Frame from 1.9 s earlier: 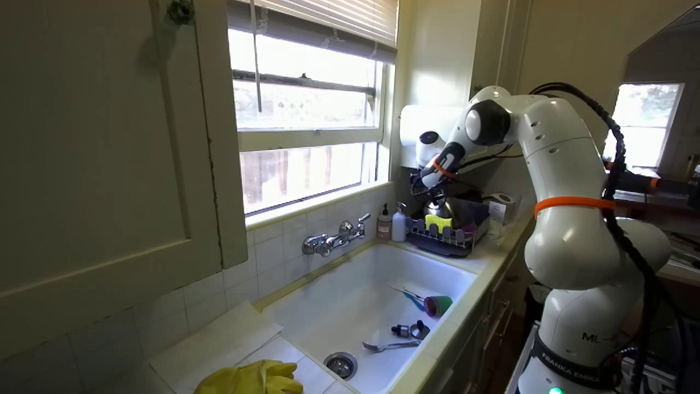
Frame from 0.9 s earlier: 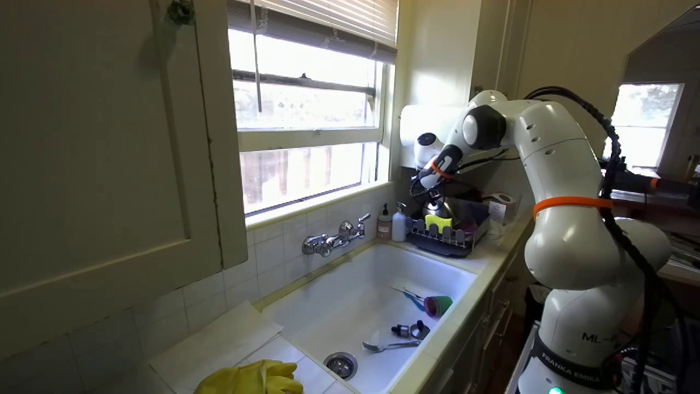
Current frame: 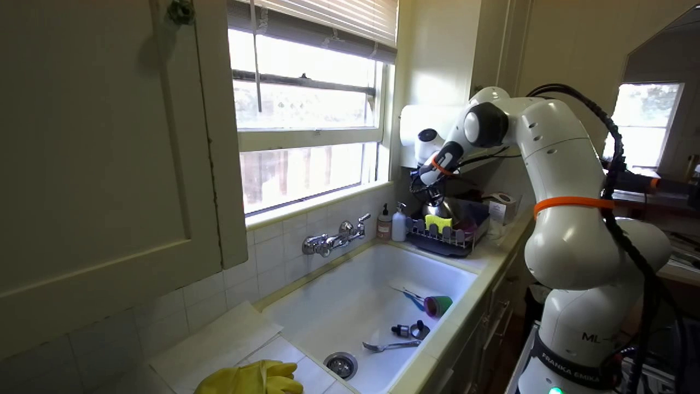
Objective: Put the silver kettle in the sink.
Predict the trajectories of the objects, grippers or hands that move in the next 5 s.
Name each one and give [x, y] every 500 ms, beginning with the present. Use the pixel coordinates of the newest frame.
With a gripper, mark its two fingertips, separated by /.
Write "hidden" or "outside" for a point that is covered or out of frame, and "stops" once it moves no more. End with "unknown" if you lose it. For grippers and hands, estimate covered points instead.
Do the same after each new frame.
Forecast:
gripper: [431, 184]/[420, 184] [428, 183]/[424, 184] [428, 184]/[423, 185] [439, 191]/[424, 194] [435, 195]/[428, 196] [432, 196]/[430, 196] [431, 194]/[429, 194] [432, 194]/[431, 194] [434, 191]/[432, 191] [432, 189]/[431, 189] [431, 186]/[429, 186]

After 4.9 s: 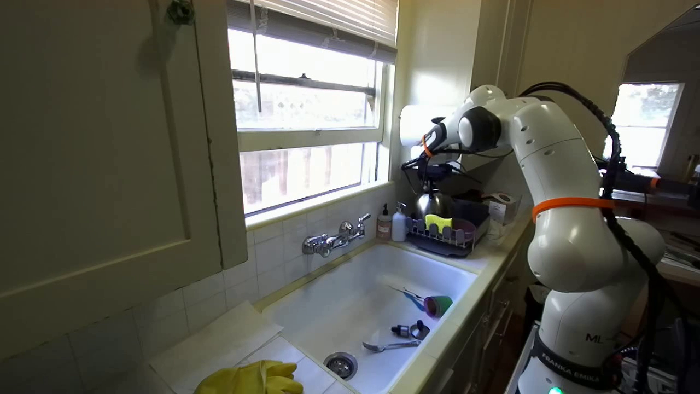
silver kettle: [431, 205] [426, 204] [424, 202] [424, 202] [423, 201] [422, 201] [420, 200] [416, 200] [409, 199] stops
pink soap bottle: [384, 225] [384, 225] [384, 225] [384, 225] [383, 227] [389, 255] [399, 306] stops
gripper: [431, 187]/[430, 186] [429, 182]/[427, 182] [428, 182]/[426, 182] [425, 183]/[423, 183] [425, 182]/[424, 182] [426, 182]/[425, 182] [426, 182]/[425, 182] [422, 180]/[420, 180] [415, 178]/[413, 178] stops

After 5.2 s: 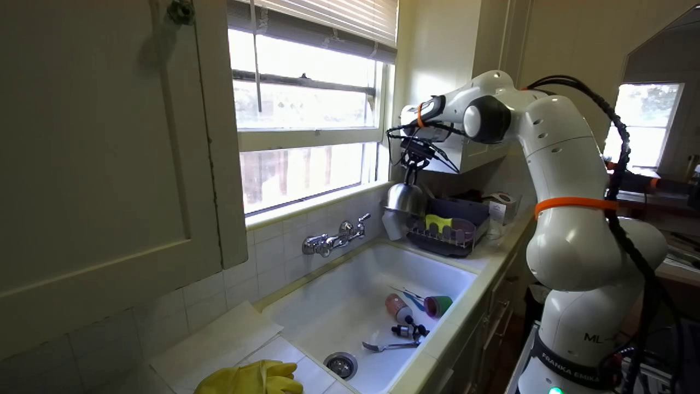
silver kettle: [406, 197] [406, 202] [406, 208] [406, 216] [405, 231] [405, 246] [404, 258] [400, 264] [394, 269] [389, 270] [386, 269]
gripper: [411, 175]/[409, 174] [409, 175]/[407, 174] [408, 180]/[406, 179] [406, 195]/[404, 195] [403, 212]/[401, 211] [405, 226]/[403, 225] [406, 237]/[404, 237] [402, 243]/[400, 242] [396, 246]/[394, 246] stops

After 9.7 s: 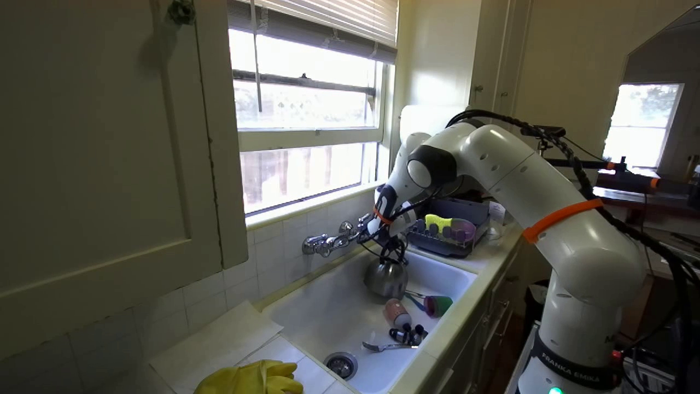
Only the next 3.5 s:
gripper: [392, 251]/[390, 250] [389, 253]/[388, 252] [389, 255]/[387, 254] [393, 254]/[385, 250] [404, 244]/[385, 239] [416, 233]/[395, 234] [425, 222]/[405, 226] [430, 214]/[412, 219]

